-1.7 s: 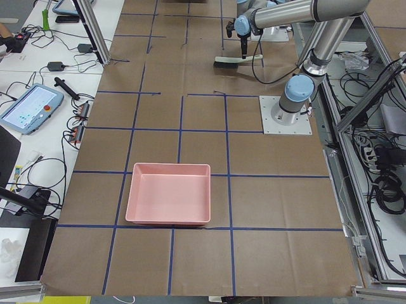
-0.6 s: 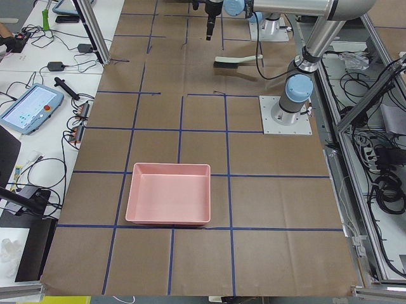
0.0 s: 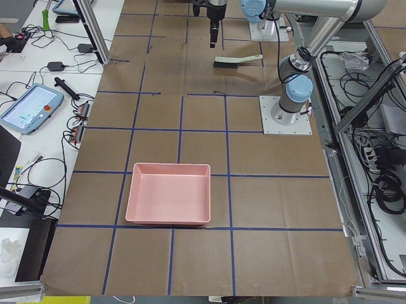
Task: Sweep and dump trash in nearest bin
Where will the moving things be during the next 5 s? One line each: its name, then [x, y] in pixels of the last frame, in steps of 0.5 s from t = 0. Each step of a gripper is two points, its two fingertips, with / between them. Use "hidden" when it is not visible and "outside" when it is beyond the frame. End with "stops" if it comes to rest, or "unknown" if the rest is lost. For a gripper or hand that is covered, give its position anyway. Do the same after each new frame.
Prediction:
robot's left gripper: [212, 48]/[212, 35] [219, 47]/[219, 33] [215, 50]/[216, 37] [212, 48]/[215, 35] [214, 49]/[216, 37] [213, 52]/[214, 40] [213, 57]/[215, 45] stops

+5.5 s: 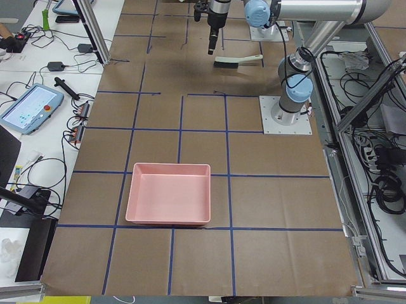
pale green dustpan: hidden hidden [168, 14] [168, 23] [167, 38] [166, 48] [166, 58] [165, 59] stops
robot's left gripper: [210, 54]/[212, 42] [204, 49]/[206, 37] stops
robot's right gripper: outside outside [191, 5]/[190, 3] [188, 22]/[187, 19] [188, 40]/[188, 37] [189, 50]/[189, 46] [185, 56]/[186, 53] [184, 59]/[185, 56] [183, 59]/[183, 55] [181, 59]/[182, 54] [179, 58]/[181, 48]

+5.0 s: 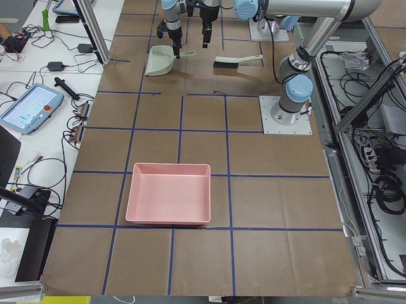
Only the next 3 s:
robot's left gripper: [205, 48]/[204, 35] [205, 48]/[204, 35] [206, 47]/[207, 34] [205, 41]/[207, 30] [199, 37]/[201, 26] [196, 37]/[198, 25] [197, 37]/[198, 25]
robot's right gripper: [179, 59]/[181, 49] [182, 46]/[183, 36] [188, 24]/[187, 14] [199, 4]/outside outside stops

